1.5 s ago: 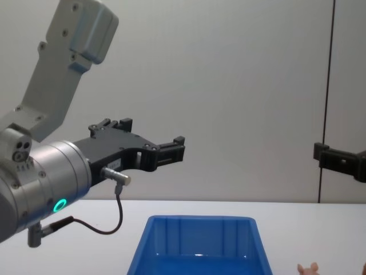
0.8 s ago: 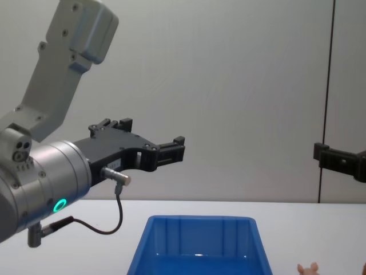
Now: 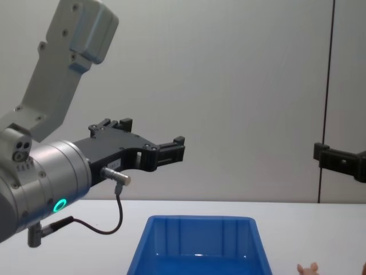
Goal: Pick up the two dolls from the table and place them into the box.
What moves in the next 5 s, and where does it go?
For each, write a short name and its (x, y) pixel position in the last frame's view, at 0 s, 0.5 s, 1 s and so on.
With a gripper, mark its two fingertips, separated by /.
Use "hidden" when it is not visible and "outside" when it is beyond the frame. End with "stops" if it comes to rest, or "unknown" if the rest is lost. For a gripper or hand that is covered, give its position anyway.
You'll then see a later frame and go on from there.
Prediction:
brown toy lion: (365, 274) (365, 274) (365, 274) (365, 274) (365, 274) (365, 274) (365, 274) (365, 226) (325, 206) (256, 214) (173, 269)
right gripper: (317, 151)/(365, 142) (327, 187)/(365, 178) (336, 223)/(365, 214) outside outside outside outside (363, 236)/(365, 229) (313, 216)/(333, 209) (244, 227)/(264, 218) (214, 234)/(257, 214)

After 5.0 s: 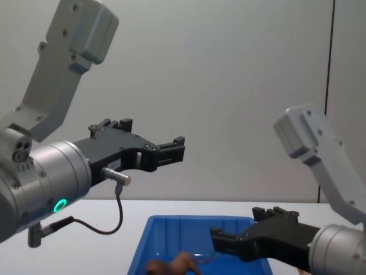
brown toy lion: (173, 269) (177, 270) (181, 271) (183, 271) (183, 271) (183, 271) (183, 271) (183, 271) (178, 272) (172, 271) (171, 271)
pink toy pig: (317, 274) (317, 274) (317, 274) (317, 274) (317, 274) (317, 274) (314, 245) (271, 197) (214, 262) (212, 270) (212, 272)
right gripper: (214, 234)/(257, 214) (245, 246)/(293, 226) (276, 257)/(329, 237) (298, 270)/(354, 262) outside outside (307, 261)/(333, 251) (264, 211)/(288, 203) (224, 217)/(260, 205) (237, 210)/(286, 196) (273, 209)/(321, 197)

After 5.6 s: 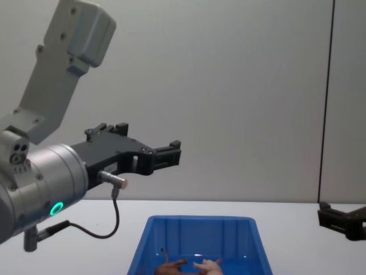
round blue toy: hidden hidden hidden hidden hidden hidden hidden (75, 267) (102, 225) (136, 203) (176, 238)
left gripper: (124, 129)/(177, 148) (91, 165)/(145, 181) (58, 202)/(113, 214) (39, 249)/(93, 262) outside outside outside outside outside (125, 190)/(143, 198) (158, 174)/(189, 191)
right gripper: (323, 210)/(365, 202) (328, 210)/(365, 202) (333, 210)/(365, 203) stops

